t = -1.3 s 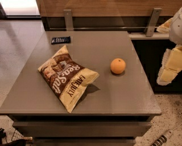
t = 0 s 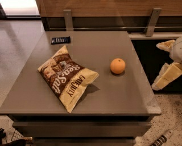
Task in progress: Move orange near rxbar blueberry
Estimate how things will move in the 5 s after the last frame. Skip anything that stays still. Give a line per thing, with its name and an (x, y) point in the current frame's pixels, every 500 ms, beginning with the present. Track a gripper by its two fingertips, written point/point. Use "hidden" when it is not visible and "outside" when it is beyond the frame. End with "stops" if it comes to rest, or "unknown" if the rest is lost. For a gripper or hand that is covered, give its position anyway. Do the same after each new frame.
orange: (118, 66) (118, 66) (118, 66) (118, 67) (117, 68) (116, 69) (115, 69) (114, 70) (113, 65) (102, 44) (90, 23)
robot gripper: (154, 88)/(157, 46) (139, 83)/(147, 47) (130, 80)/(141, 47) (124, 78)/(134, 48) (118, 76)/(126, 53) (112, 75)/(117, 59) (109, 74)/(113, 61) (109, 74)/(113, 61) (108, 70)/(112, 56) (97, 49)/(101, 36) (85, 28)/(89, 16)

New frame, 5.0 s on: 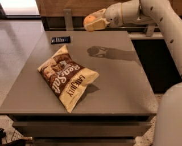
orange: (90, 23) (76, 27) (72, 32) (72, 37) (72, 38) (72, 40) (77, 42) (78, 42) (79, 43) (80, 45) (81, 45)
robot gripper: (85, 28)/(89, 16) (71, 30)/(76, 21) (67, 35)/(71, 26) (67, 39)/(72, 31) (67, 41)/(72, 33) (67, 43)/(71, 34) (65, 49)/(79, 31) (68, 44)/(83, 27) (73, 40)/(88, 24) (75, 39)/(93, 22) (79, 37)/(97, 20)

